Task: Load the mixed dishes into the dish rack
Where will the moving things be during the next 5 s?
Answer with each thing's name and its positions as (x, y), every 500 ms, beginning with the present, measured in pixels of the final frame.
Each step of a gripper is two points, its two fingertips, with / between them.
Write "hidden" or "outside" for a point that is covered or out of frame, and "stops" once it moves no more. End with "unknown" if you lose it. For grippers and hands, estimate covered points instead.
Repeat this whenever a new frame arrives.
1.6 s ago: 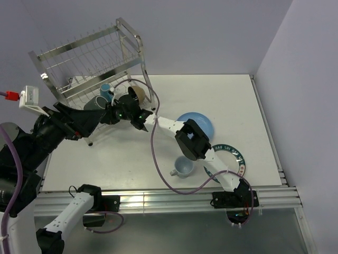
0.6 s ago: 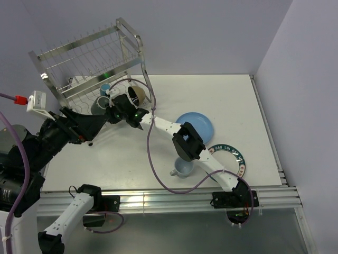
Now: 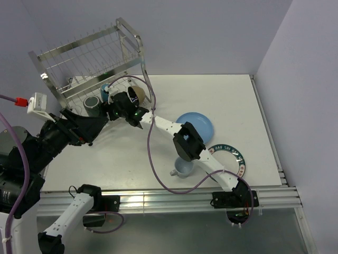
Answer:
pale grey footed mug: (183, 167) (183, 167) (183, 167) (183, 167) (183, 167) (177, 150) (163, 104) (162, 91) (160, 84) (158, 82) (170, 91)
robot's left gripper: (93, 119)/(107, 117) (102, 126)/(116, 120) (140, 142)/(158, 141) (160, 149)/(177, 155) (165, 155)/(181, 162) (176, 162)/(177, 162) (157, 108)/(158, 107) (163, 96)/(163, 95) (161, 88)/(161, 87) (161, 87)/(161, 86) (141, 116)/(151, 109)
robot's right gripper: (98, 118)/(109, 111) (111, 116)/(123, 110) (188, 103)/(204, 104) (223, 111)/(239, 116) (224, 115)/(240, 120) (228, 116)/(245, 122) (202, 110)/(213, 112) (183, 98)/(184, 103) (168, 97)/(167, 101) (157, 95)/(157, 95) (170, 103)/(171, 103)

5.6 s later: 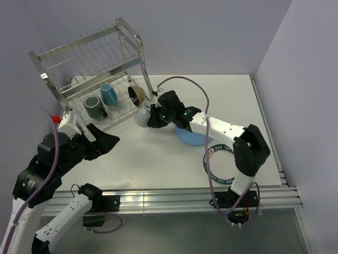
pale grey footed mug: (144, 115) (120, 105) (114, 106) (113, 106) (113, 106) (113, 106) (113, 106) (113, 106) (113, 106) (113, 106) hidden
blue plate: (194, 129) (194, 129) (194, 129) (194, 129) (194, 129) (194, 129) (194, 129) (195, 130) (196, 127) (192, 118) (178, 108)
robot's left gripper: (104, 144)/(118, 137) (96, 151)/(110, 143) (94, 155)/(107, 146) (91, 158)/(105, 149) (99, 153)/(115, 144) (122, 141)/(140, 135) (162, 136)/(178, 133) (169, 138)/(184, 137) (179, 138)/(179, 138) (171, 109)/(171, 109) (156, 112)/(156, 112)
robot's right gripper: (148, 124)/(150, 124) (122, 112)/(124, 111) (118, 113)/(119, 112) (119, 113)/(121, 112) (116, 116)/(126, 110) (169, 104)/(183, 103) (212, 113)/(225, 117) (219, 122)/(232, 126) (214, 117)/(227, 122) (206, 109)/(220, 112) (197, 111)/(204, 111)

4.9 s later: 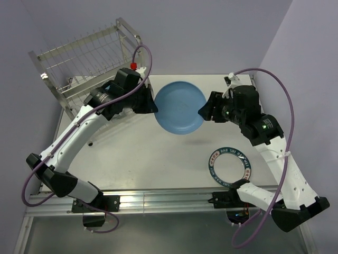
blue plate: (180, 108) (162, 106) (111, 36) (91, 44) (93, 41) (106, 39) (119, 82) (132, 91) (125, 72) (97, 31) (78, 25)
robot's left gripper: (157, 110)/(157, 110) (133, 103)/(151, 101) (62, 108)/(73, 101) (79, 125)/(92, 117) (81, 129)/(94, 122) (98, 76)/(107, 57) (107, 80)/(106, 56) (118, 81)/(118, 65) (118, 67)/(118, 66) (87, 14)/(88, 13) (75, 15)/(76, 14)
robot's right gripper: (199, 111)/(209, 112) (181, 102)/(181, 102) (135, 42)/(137, 42) (111, 50)/(112, 49) (111, 48)/(113, 47) (125, 46)/(127, 46) (142, 86)/(144, 85) (153, 96)/(155, 95) (150, 97)/(174, 85) (215, 88)/(244, 85) (206, 101)/(233, 97)

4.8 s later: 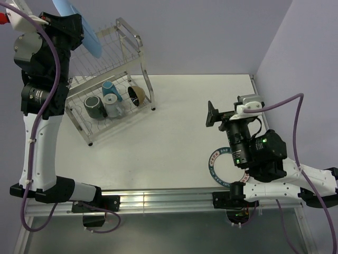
blue plate: (76, 23) (83, 29) (87, 36) (89, 39) (92, 42) stops
white plate with green lettered rim: (230, 167) (230, 167) (230, 167) (230, 167) (230, 167) (230, 167) (230, 167) (229, 167) (228, 165) (200, 159) (193, 157)
robot's left gripper: (76, 16)/(78, 15) (82, 18)/(84, 17) (87, 26)/(89, 24) (88, 27)/(90, 26) (90, 34)/(93, 30) (86, 48)/(99, 33) (81, 62)/(91, 48) (138, 111)/(150, 103) (137, 112)/(149, 105) (135, 113)/(148, 106) (143, 115)/(155, 109)
robot's right gripper: (209, 100)/(236, 95) (206, 105)/(232, 101) (213, 107)/(240, 105) (214, 108)/(240, 106) (216, 108)/(242, 106) (218, 105)/(244, 106) (206, 132)/(224, 140) (211, 154)/(215, 159) (216, 162)/(216, 162) (188, 150)/(188, 150) (180, 146)/(181, 146)

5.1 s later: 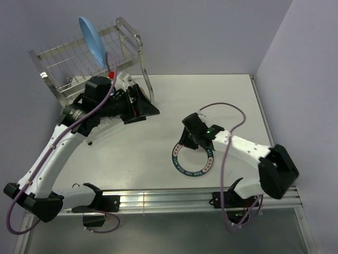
white plate with green lettered rim: (193, 157) (193, 157) (196, 158) (199, 161) (180, 136) (166, 127) (164, 127) (177, 108) (163, 109) (152, 111) (148, 86)
robot's left gripper: (146, 118)/(159, 112) (160, 154)/(175, 153) (172, 157)/(183, 158) (182, 157)/(182, 157) (162, 125)/(162, 125) (147, 128)/(147, 128) (136, 118)/(150, 116) (144, 101)/(149, 87) (151, 109)/(153, 90) (154, 112)/(155, 110) (146, 91)/(146, 89)
robot's right gripper: (180, 142)/(186, 145) (203, 141)/(216, 153) (213, 139)/(225, 152) (213, 137)/(227, 149) (198, 125)/(213, 126) (182, 127)/(191, 125) (180, 124)/(180, 124) (198, 102)/(199, 102) (181, 108)/(181, 108) (166, 118)/(166, 118) (176, 117)/(198, 107)

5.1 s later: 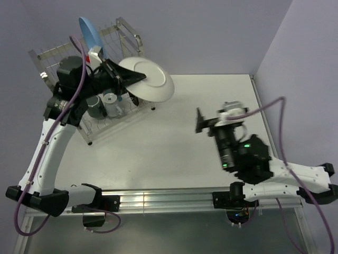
white plate with green lettered rim: (146, 79) (98, 38) (28, 20) hidden hidden hidden hidden hidden hidden hidden (64, 56)
robot's left gripper: (145, 77)/(145, 76) (105, 32)/(105, 32) (42, 27)/(44, 26) (58, 40)/(60, 38) (68, 47)/(70, 46) (72, 55)/(74, 54) (72, 57)/(74, 57) (73, 66)/(80, 61) (73, 65)/(86, 55) (70, 68)/(84, 52) (67, 71)/(81, 53)
robot's right gripper: (197, 107)/(223, 102) (213, 105)/(238, 104) (209, 113)/(233, 111) (207, 117)/(230, 115) (210, 120)/(233, 118) (211, 119)/(234, 118) (209, 117)/(232, 116) (207, 117)/(229, 114) (205, 117)/(227, 114) stops

